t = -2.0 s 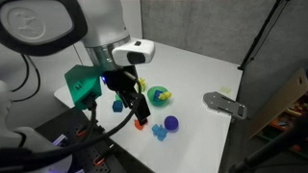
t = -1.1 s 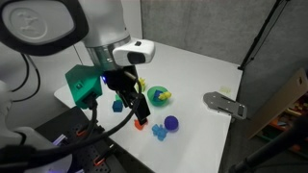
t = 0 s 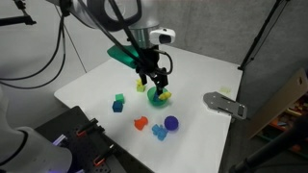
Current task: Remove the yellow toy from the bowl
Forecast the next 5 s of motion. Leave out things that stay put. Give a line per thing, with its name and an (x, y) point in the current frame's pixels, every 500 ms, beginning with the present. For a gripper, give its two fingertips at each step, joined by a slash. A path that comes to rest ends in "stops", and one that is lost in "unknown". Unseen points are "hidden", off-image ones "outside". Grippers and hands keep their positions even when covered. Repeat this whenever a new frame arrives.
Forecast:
yellow toy: (165, 96) (165, 96) (165, 96) (165, 96) (165, 96) (165, 96) (165, 96) (165, 95) (168, 92) (175, 94) (178, 105)
gripper: (160, 93)/(146, 84) (165, 82)/(154, 74) (168, 83)/(159, 75) (171, 89)/(163, 81) (171, 94)/(163, 86) (171, 97)/(164, 89) (171, 98)/(165, 91) (171, 97)/(168, 94) (174, 91)/(171, 88) (184, 90)/(181, 87) (185, 107)/(182, 104)

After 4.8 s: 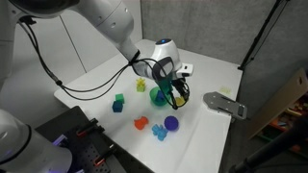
yellow toy: (179, 101) (178, 110) (178, 112) (180, 110) (181, 109) (181, 110) (181, 110) (180, 115) (180, 118) stops
gripper: (187, 99)/(184, 96) (184, 113)/(181, 110) (185, 112)/(182, 109) (186, 111)/(183, 108) (188, 105)/(185, 103) (184, 106)/(182, 103) (182, 107)/(180, 105) (184, 106)/(179, 100) (189, 90)/(182, 82) (181, 74)/(173, 67) (170, 64)/(161, 57)

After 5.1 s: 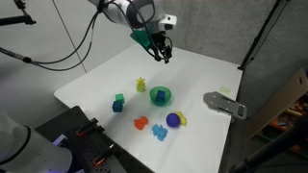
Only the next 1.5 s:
gripper: (167, 62)/(157, 55) (158, 56)/(147, 48) (154, 44)/(140, 37) (152, 32)/(137, 25)

